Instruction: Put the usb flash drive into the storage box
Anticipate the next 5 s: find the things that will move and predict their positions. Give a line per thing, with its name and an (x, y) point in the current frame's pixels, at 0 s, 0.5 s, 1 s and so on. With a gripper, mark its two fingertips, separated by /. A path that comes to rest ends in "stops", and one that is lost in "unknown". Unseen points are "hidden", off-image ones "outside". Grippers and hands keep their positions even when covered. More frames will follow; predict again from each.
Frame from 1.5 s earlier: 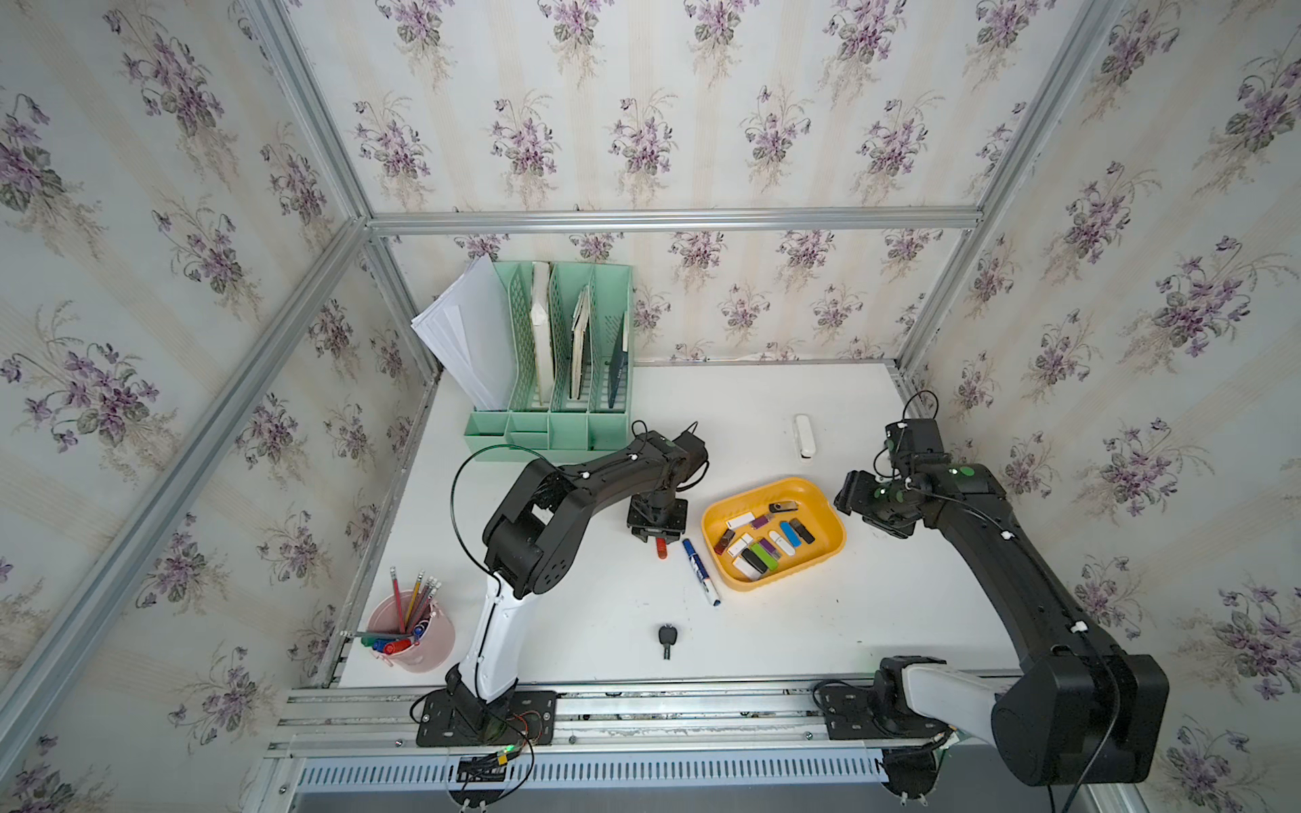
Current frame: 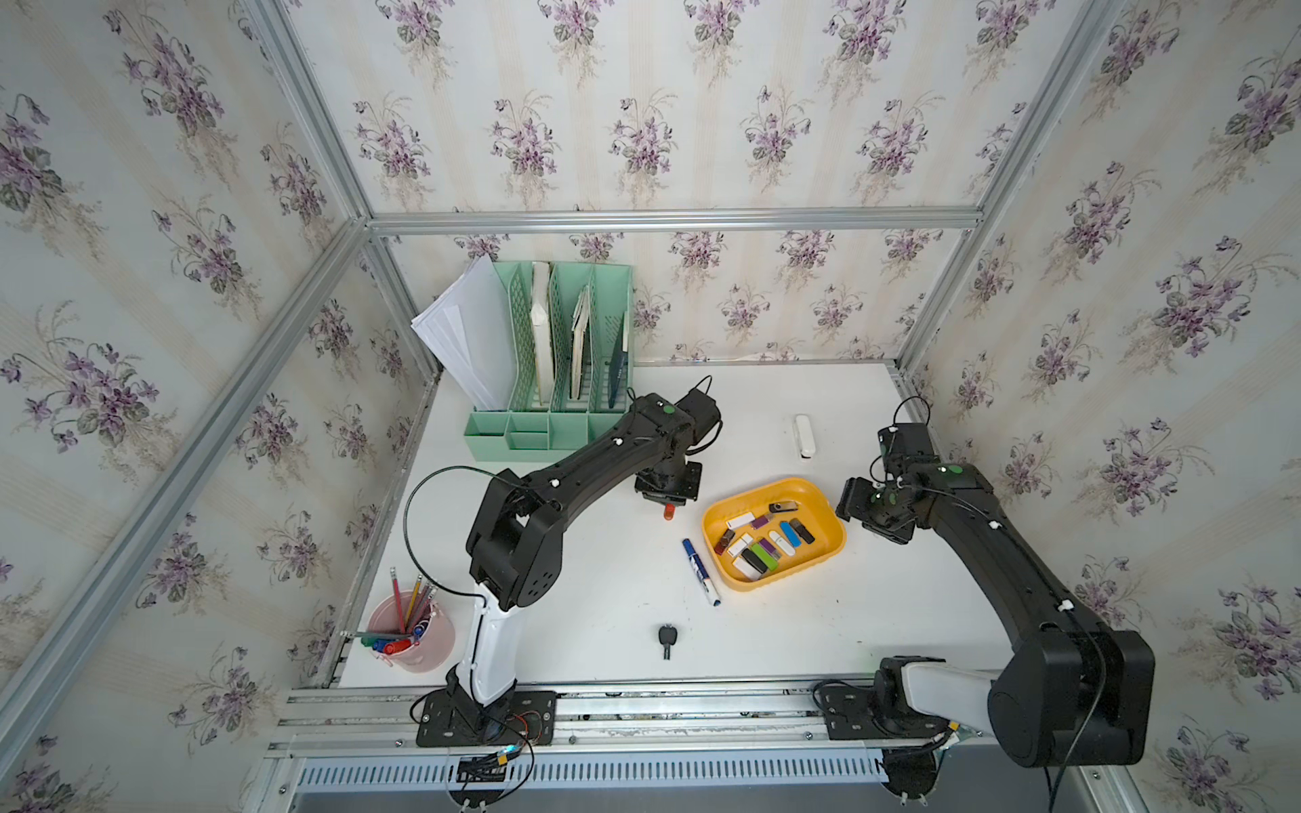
red USB flash drive: (669, 508) (690, 520) (711, 532) (723, 539) stops
robot's left gripper: (668, 501)/(677, 503) (728, 489)/(739, 493) (739, 522)/(749, 527) (722, 525)/(731, 530) (711, 525)/(724, 536) (697, 477)/(747, 502) (494, 487)/(551, 491) (476, 508)/(528, 505) (478, 476)/(529, 472) stops
robot's right gripper: (839, 510)/(874, 526) (850, 511)/(885, 529) (853, 512)/(889, 530) (855, 513)/(890, 530) (855, 512)/(890, 530) (851, 504)/(892, 524) (858, 465)/(905, 489) (814, 461)/(868, 475) (823, 486)/(880, 502) (836, 475)/(889, 485) (830, 462)/(882, 468)

